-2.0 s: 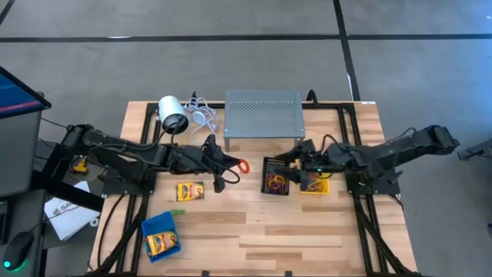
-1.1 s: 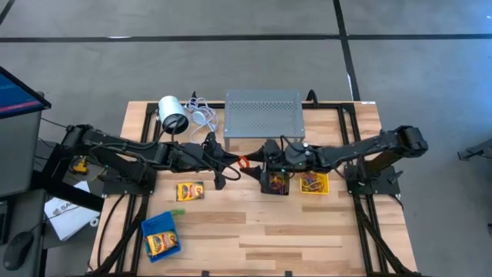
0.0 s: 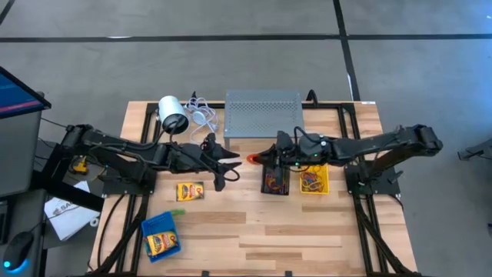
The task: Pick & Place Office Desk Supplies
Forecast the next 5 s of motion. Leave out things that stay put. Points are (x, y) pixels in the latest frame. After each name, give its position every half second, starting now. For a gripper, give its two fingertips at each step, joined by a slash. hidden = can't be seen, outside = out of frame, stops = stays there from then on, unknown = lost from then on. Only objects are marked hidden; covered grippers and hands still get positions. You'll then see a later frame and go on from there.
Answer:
orange elastic band: (254, 159) (276, 170) (274, 178) (273, 180) (275, 179) stops
robot's left gripper: (240, 155)/(242, 162) (232, 170)/(232, 178) (224, 174)/(225, 182) (224, 174)/(225, 182) (220, 182)/(220, 190) (194, 194)/(194, 202) (175, 208)/(175, 216) (177, 210)/(177, 218) (182, 209)/(182, 217) (180, 212)/(180, 212) (184, 212)/(184, 212)
robot's right gripper: (252, 158)/(252, 157) (275, 169)/(275, 169) (276, 176)/(276, 175) (279, 181)/(281, 172) (277, 178)/(282, 167) (277, 170)/(281, 158) (279, 169)/(282, 158) (279, 173)/(282, 161) (280, 178)/(282, 165) stops

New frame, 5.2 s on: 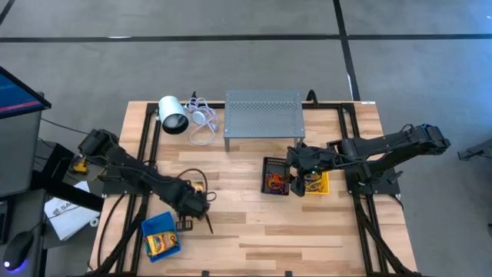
green elastic band: hidden (218, 184) (235, 168) (240, 164) (242, 167) (244, 170) (244, 169) (244, 168) (258, 168) (275, 173) (275, 175)
robot's left gripper: (188, 211)/(188, 212) (219, 185)/(219, 185) (235, 164)/(235, 164) (239, 162)/(239, 163) (241, 166)/(241, 167) (244, 169)/(244, 170) (243, 170)/(243, 170) (242, 161)/(241, 172) (223, 170)/(220, 182) (221, 182)/(219, 192) (222, 182)/(220, 192)
robot's right gripper: (279, 179)/(282, 166) (272, 178)/(274, 165) (264, 176)/(263, 162) (252, 179)/(252, 165) (243, 178)/(241, 164) (235, 179)/(234, 168) (236, 174)/(236, 173) (236, 173)/(236, 173) (262, 167)/(262, 166) (281, 172)/(282, 171) (273, 175)/(273, 174)

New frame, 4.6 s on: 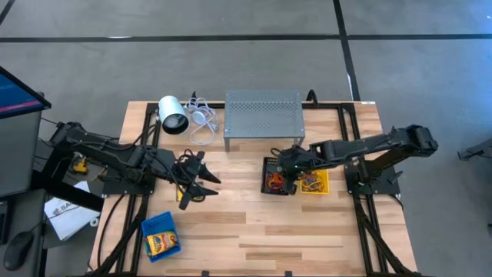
green elastic band: (278, 174) (274, 175) (271, 182) (272, 186) stops
yellow crayon box: (190, 191) (190, 191) (190, 191) (190, 191) (190, 191) (190, 191) (190, 191) (192, 191) (196, 190) (213, 186) (215, 186)
robot's left gripper: (221, 183)/(219, 193) (222, 183)/(221, 193) (219, 185)/(218, 195) (212, 184)/(213, 192) (194, 186)/(199, 191) (181, 185)/(188, 189) (172, 192)/(179, 196) (179, 197)/(185, 201) (183, 195)/(189, 199) (200, 192)/(206, 196) (205, 192)/(210, 196)
robot's right gripper: (279, 173)/(279, 172) (273, 176)/(273, 175) (268, 184)/(269, 181) (269, 188)/(272, 179) (263, 188)/(264, 179) (246, 188)/(246, 180) (241, 193)/(241, 186) (241, 192)/(241, 184) (240, 195)/(239, 188) (228, 202)/(227, 194) (228, 193)/(227, 182)

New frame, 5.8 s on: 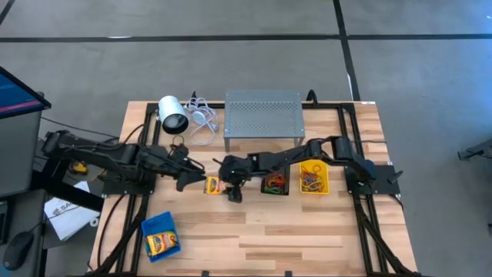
robot's left gripper: (206, 173)/(207, 178) (208, 183)/(209, 188) (208, 184)/(209, 190) (207, 185)/(208, 191) stops
robot's right gripper: (223, 192)/(224, 181) (223, 192)/(223, 181) (223, 193)/(223, 182) (223, 192)/(224, 181) (223, 194)/(224, 182) (222, 198)/(222, 187) (225, 203)/(224, 187) (223, 201)/(223, 187) (221, 192)/(222, 178) (224, 193)/(226, 179) (225, 194)/(227, 180)

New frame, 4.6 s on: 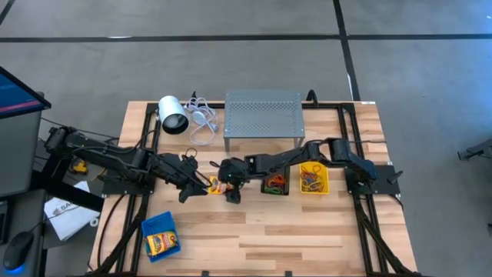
robot's right gripper: (223, 193)/(225, 179) (226, 194)/(227, 180) (226, 192)/(228, 177) (226, 193)/(227, 179) (228, 196)/(229, 179) (228, 196)/(229, 177) (229, 197)/(229, 178) (228, 194)/(229, 175) (229, 194)/(231, 176) (230, 200)/(232, 182) (231, 196)/(232, 186)

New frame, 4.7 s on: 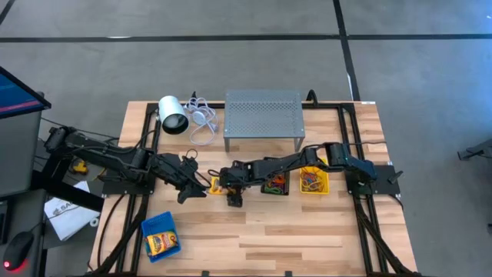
yellow crayon box: (223, 186) (221, 186) (223, 181) (227, 176) (231, 171) (234, 166) (234, 164) (230, 161) (228, 161) stops
robot's left gripper: (206, 191)/(206, 196) (206, 191)/(206, 196) (206, 191)/(206, 196) (208, 180)/(211, 184) (215, 169)/(217, 172) (223, 169)/(224, 171) (217, 163)/(218, 165) (219, 164)/(221, 166) (227, 164)/(228, 165) stops
robot's right gripper: (231, 199)/(233, 184) (231, 195)/(232, 189) (231, 193)/(231, 188) (235, 182)/(235, 177) (239, 173)/(240, 168) (246, 171)/(246, 166) (245, 167)/(246, 163) (242, 167)/(242, 162) (239, 167)/(240, 162) (236, 168)/(237, 161) (236, 172)/(239, 153)

